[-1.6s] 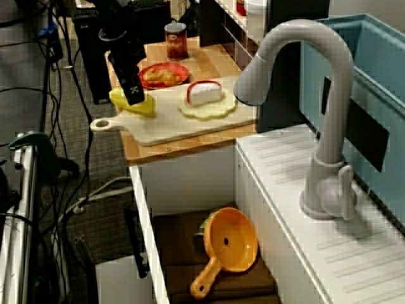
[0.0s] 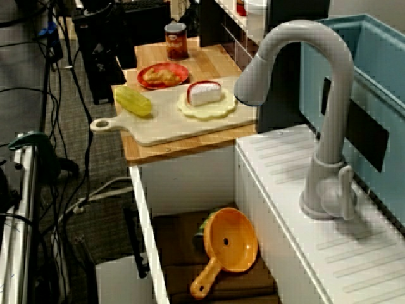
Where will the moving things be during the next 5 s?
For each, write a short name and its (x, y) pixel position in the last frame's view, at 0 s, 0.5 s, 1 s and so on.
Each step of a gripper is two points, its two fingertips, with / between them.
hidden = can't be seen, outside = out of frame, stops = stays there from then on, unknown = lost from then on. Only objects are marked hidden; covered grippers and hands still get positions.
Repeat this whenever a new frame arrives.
yellow toy corn cob: (134, 101) (134, 102) (134, 102) (136, 101) (140, 98) (145, 89) (147, 83) (151, 81) (160, 94) (171, 111) (182, 128)
black robot gripper: (118, 84)/(130, 67) (118, 92)/(132, 76) (117, 100)/(133, 85) (122, 111)/(135, 93) (131, 111)/(138, 90) (137, 102)/(143, 82) (139, 97)/(146, 76) (142, 95)/(149, 74) (152, 109)/(158, 86) (164, 127)/(169, 103) (176, 145)/(179, 119)

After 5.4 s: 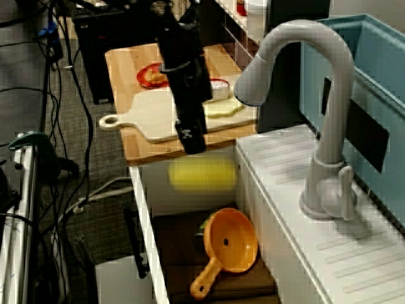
yellow toy corn cob: (202, 174) (209, 203) (210, 209) stops
white and red toy food piece: (212, 91) (212, 91) (212, 91) (212, 91) (212, 91) (212, 91) (212, 91) (212, 91) (212, 91) (206, 92) (197, 90)
pale yellow scalloped plate: (214, 101) (214, 101) (214, 101) (214, 101) (214, 101) (214, 101) (214, 101) (214, 101) (214, 101) (209, 101) (204, 100)
black robot gripper: (196, 152)/(199, 129) (187, 129)/(185, 109) (182, 109)/(175, 91) (204, 98)/(188, 81) (218, 84)/(201, 69) (219, 74)/(202, 60) (218, 80)/(201, 68) (220, 91)/(202, 78) (216, 96)/(202, 83) (210, 95)/(197, 82) (202, 93)/(189, 80)

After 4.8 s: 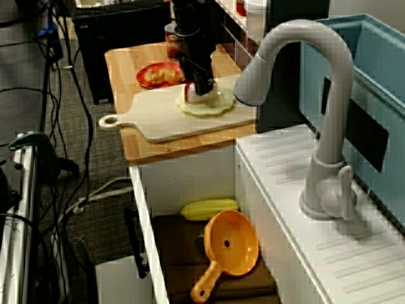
white and red toy food piece: (201, 91) (190, 89) (171, 92) (152, 95) (134, 98) (139, 105) stops
black robot gripper: (204, 94)/(192, 81) (195, 93)/(182, 79) (174, 96)/(163, 82) (154, 100)/(145, 85) (135, 103)/(128, 88) (142, 94)/(130, 78) (148, 73)/(138, 59) (150, 62)/(144, 48) (149, 66)/(147, 51) (148, 71)/(151, 54) (161, 75)/(165, 60)

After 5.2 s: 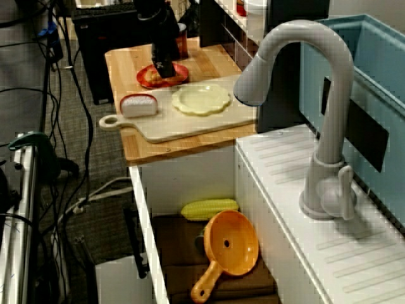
golden toy chicken piece: (162, 77) (162, 77) (162, 77) (162, 77) (162, 77) (162, 77) (162, 77) (161, 76) (160, 76) (156, 75) (146, 75)
black robot gripper: (168, 77)/(171, 62) (172, 80)/(176, 64) (168, 82)/(171, 67) (162, 78)/(167, 63) (165, 75)/(170, 61) (169, 79)/(173, 64) (173, 81)/(177, 66) (176, 82)/(179, 67) (176, 79)/(178, 66) (177, 73)/(177, 63) (173, 68)/(174, 60)

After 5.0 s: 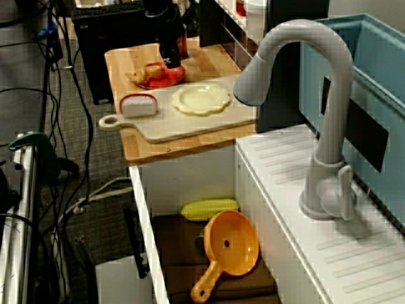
black robot gripper: (173, 68)/(174, 60) (174, 72)/(174, 62) (168, 78)/(170, 67) (165, 79)/(167, 66) (163, 75)/(165, 62) (160, 73)/(162, 59) (156, 73)/(158, 59) (153, 75)/(155, 62) (156, 76)/(158, 62) (159, 78)/(160, 64) (160, 80)/(161, 66)

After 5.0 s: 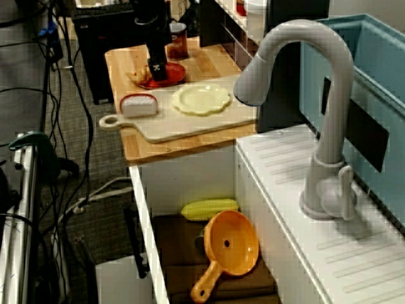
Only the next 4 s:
golden toy chicken piece: (146, 75) (146, 75) (146, 73) (144, 70) (149, 63) (156, 66) (158, 71) (159, 75) (161, 81)
black robot gripper: (160, 80)/(161, 66) (157, 83)/(158, 68) (155, 82)/(156, 68) (156, 76)/(156, 64) (161, 69)/(161, 57) (168, 72)/(168, 60) (171, 77)/(170, 65) (173, 81)/(172, 69) (176, 88)/(175, 75)

